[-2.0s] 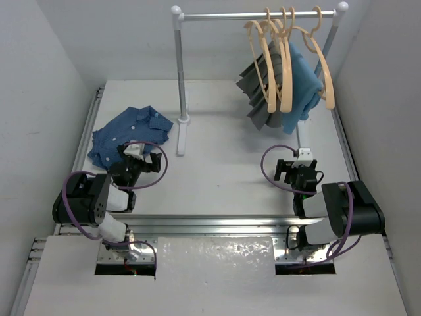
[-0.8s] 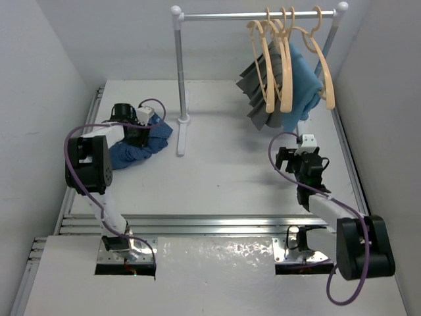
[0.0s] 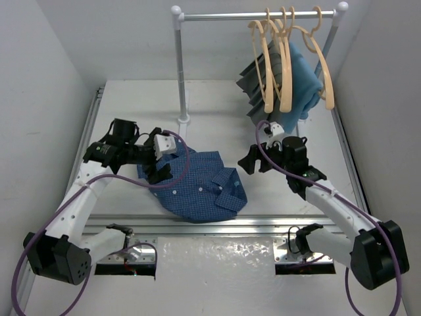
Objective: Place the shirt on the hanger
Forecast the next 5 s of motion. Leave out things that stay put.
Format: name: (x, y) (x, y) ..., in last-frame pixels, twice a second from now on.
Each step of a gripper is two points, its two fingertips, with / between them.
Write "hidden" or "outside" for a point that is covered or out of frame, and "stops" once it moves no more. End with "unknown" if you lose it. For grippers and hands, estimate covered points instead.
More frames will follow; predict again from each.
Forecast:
blue checked shirt: (194, 182) (194, 182) (191, 181) (182, 176) (180, 175) (180, 174) (177, 173) (174, 174) (174, 176) (176, 170) (175, 169)
robot's left gripper: (167, 153)/(173, 176) (165, 143)/(178, 160) (162, 143)/(175, 159) (171, 142)/(181, 160) (184, 142)/(189, 161) (189, 135)/(199, 153) (193, 145)/(193, 145) (184, 154)/(184, 154) (182, 163)/(182, 163) (172, 133)/(183, 149) (172, 123)/(185, 140)
robot's right gripper: (239, 161)/(254, 155) (238, 179)/(252, 178) (216, 170)/(216, 170) (199, 143)/(199, 143) (196, 137)/(196, 137) (193, 134)/(193, 134) (192, 141)/(202, 135) (207, 165)/(218, 146) (195, 167)/(198, 154) (206, 154)/(206, 154) (193, 142)/(193, 142)

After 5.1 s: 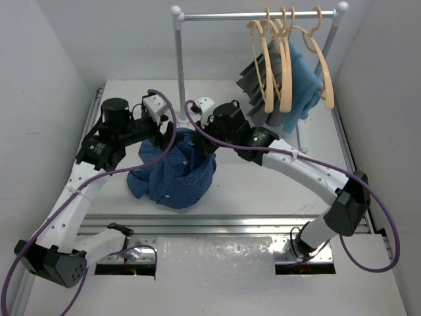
blue checked shirt: (174, 169) (175, 168) (176, 167) (176, 167) (177, 167) (177, 167) (177, 167) (177, 167) (177, 167) (179, 163) (180, 157)
beige plastic hanger: (263, 60) (263, 60) (263, 60) (263, 60) (263, 60) (256, 44) (258, 51) (258, 56) (248, 63) (245, 94) (241, 134)
robot's left gripper: (170, 120)/(184, 136) (165, 128)/(172, 135) (177, 141)/(183, 147) (169, 135)/(169, 135) (167, 136)/(167, 136) (168, 137)/(168, 137) (169, 138)/(169, 138) (168, 138)/(168, 138) (169, 137)/(169, 137) (171, 131)/(171, 131) (175, 118)/(175, 118)
robot's right gripper: (194, 143)/(194, 143) (196, 142)/(196, 142) (196, 141)/(196, 141) (203, 141)/(216, 129) (246, 48)/(263, 41) (254, 55)/(269, 52) (259, 60)/(265, 59) (260, 60)/(262, 60) (251, 59)/(253, 58) (252, 113)/(254, 112) (254, 146)/(255, 144)

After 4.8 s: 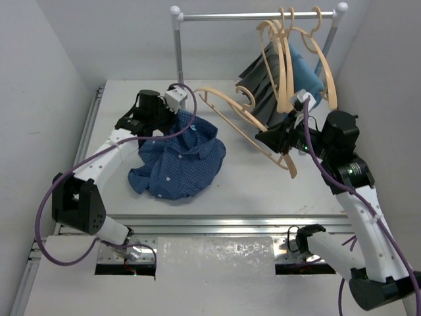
blue checked shirt: (180, 159) (180, 153) (179, 151) (179, 152) (179, 152) (177, 149) (175, 150) (177, 152) (177, 157) (175, 159) (172, 162)
beige plastic hanger: (246, 126) (233, 150) (223, 147) (226, 141) (223, 137) (212, 132) (204, 131) (204, 137) (203, 143) (199, 146) (194, 146)
robot's left gripper: (174, 122)/(174, 122) (175, 115)/(175, 115) (171, 115)/(171, 115) (170, 116)/(170, 116) (171, 115)/(171, 115) (177, 112)/(177, 112) (192, 124)/(194, 128) (155, 113)/(170, 138) (159, 114)/(166, 139) (171, 135)/(171, 143) (177, 143)/(177, 146)
robot's right gripper: (257, 134)/(258, 132) (243, 157)/(244, 156) (228, 152)/(229, 150) (236, 144)/(237, 143) (231, 142)/(232, 141) (216, 135)/(217, 134) (206, 131)/(207, 130) (209, 142)/(210, 140) (210, 148)/(210, 146) (210, 152)/(211, 150) (202, 149)/(202, 147)

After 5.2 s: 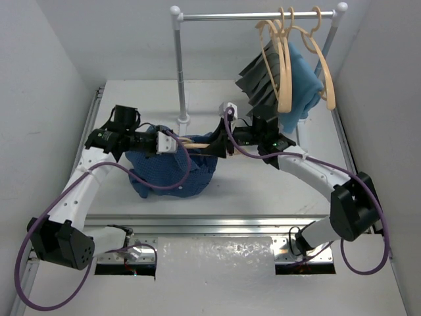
blue checked shirt: (171, 163) (171, 169) (171, 170) (174, 168) (177, 167) (175, 169) (174, 170) stops
beige plastic hanger: (192, 146) (188, 160) (187, 163) (191, 159) (195, 156) (195, 159) (192, 160) (192, 160) (187, 157) (182, 156) (181, 156)
robot's left gripper: (176, 148)/(176, 150) (171, 160)/(171, 162) (170, 162)/(170, 164) (167, 156)/(167, 158) (167, 149)/(167, 151) (167, 152)/(167, 154) (166, 153)/(166, 155) (167, 154)/(167, 155) (167, 152)/(167, 153) (183, 156)/(183, 161) (185, 156)/(185, 158)
robot's right gripper: (201, 152)/(201, 146) (215, 140)/(216, 139) (209, 155)/(218, 151) (229, 155)/(229, 155) (237, 157)/(237, 157) (239, 158)/(251, 152) (237, 155)/(247, 143) (220, 168)/(224, 159) (217, 164)/(218, 161) (212, 160)/(213, 156) (205, 163)/(211, 143)

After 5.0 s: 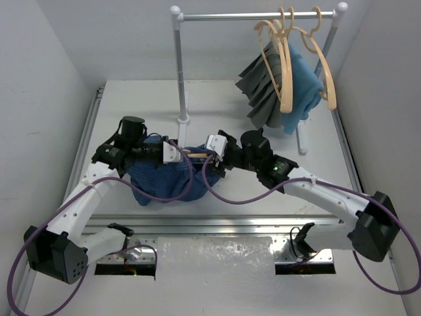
blue checked shirt: (172, 172) (172, 169) (170, 170) (170, 171) (174, 172) (175, 169) (174, 170) (177, 173) (179, 176) (183, 174) (199, 166)
beige plastic hanger: (182, 157) (179, 150) (178, 150) (178, 152) (181, 159) (179, 153) (177, 155) (180, 158) (182, 161) (188, 160) (208, 148)
robot's left gripper: (185, 156)/(185, 158) (181, 147)/(181, 148) (181, 147)/(181, 148) (179, 148)/(179, 149) (178, 159)/(178, 161) (171, 152)/(171, 154) (176, 151)/(177, 153) (181, 160)/(181, 162) (181, 162)/(181, 163) (182, 159)/(182, 161) (163, 129)/(169, 150)
robot's right gripper: (205, 163)/(211, 143) (226, 152)/(235, 149) (212, 157)/(220, 157) (223, 158)/(223, 158) (231, 158)/(231, 158) (231, 146)/(231, 146) (203, 158)/(206, 155) (204, 162)/(206, 152) (198, 170)/(199, 161) (195, 167)/(195, 165) (221, 157)/(222, 155)

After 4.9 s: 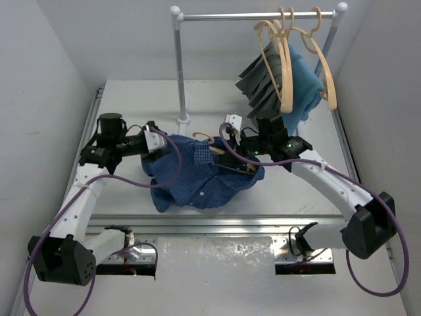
blue checked shirt: (199, 171) (204, 140) (209, 143) (211, 148) (212, 150) (208, 147) (207, 148) (210, 157) (207, 162) (205, 168) (205, 165)
beige plastic hanger: (207, 154) (212, 116) (212, 119) (212, 124) (212, 126) (212, 125) (212, 124) (209, 131) (203, 140) (197, 146) (197, 143)
robot's left gripper: (168, 137)/(172, 151) (166, 127)/(174, 146) (166, 126)/(175, 138) (159, 119)/(173, 133) (172, 122)/(175, 125) (152, 114)/(152, 114) (144, 117)/(144, 117) (156, 113)/(165, 129) (176, 118)/(180, 145) (184, 145)/(184, 146) (179, 141)/(179, 143)
robot's right gripper: (219, 159)/(220, 158) (222, 122)/(223, 121) (224, 126)/(226, 124) (225, 132)/(226, 131) (225, 134)/(226, 133) (229, 133)/(230, 131) (230, 133)/(231, 132) (223, 140)/(224, 139) (218, 150)/(219, 149) (215, 154)/(220, 141) (223, 124)/(237, 114)

